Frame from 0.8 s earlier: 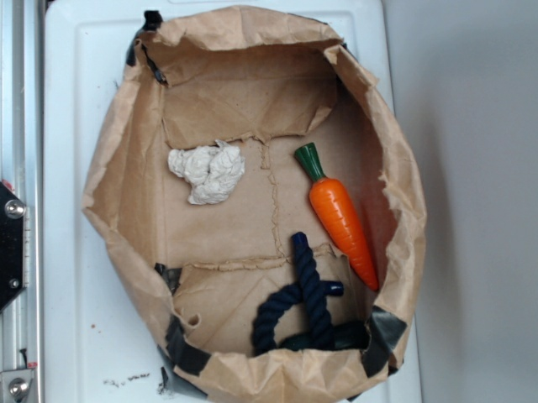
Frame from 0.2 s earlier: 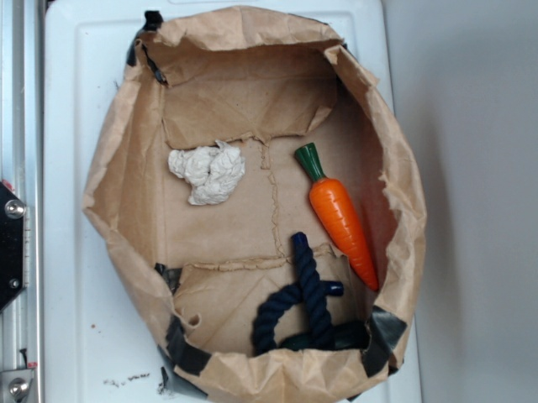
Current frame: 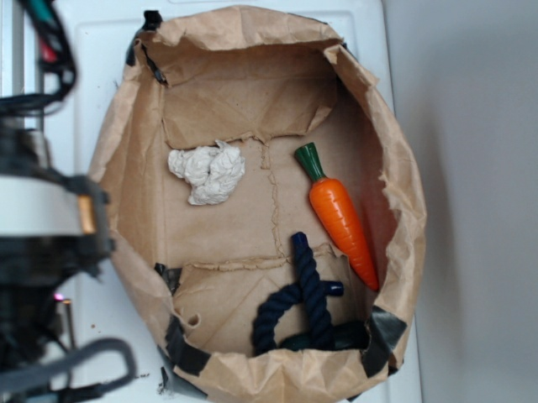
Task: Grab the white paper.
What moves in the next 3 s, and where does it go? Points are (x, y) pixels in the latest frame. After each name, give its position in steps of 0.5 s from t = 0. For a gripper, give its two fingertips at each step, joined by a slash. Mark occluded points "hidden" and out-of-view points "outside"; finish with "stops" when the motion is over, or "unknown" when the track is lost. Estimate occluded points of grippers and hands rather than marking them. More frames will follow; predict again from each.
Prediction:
black robot gripper: (46, 210)/(46, 294) (162, 178)/(158, 259) (224, 136)/(212, 210) (224, 140)/(214, 206) (225, 143)/(216, 201) (178, 154)/(171, 204) (99, 170)/(94, 211)

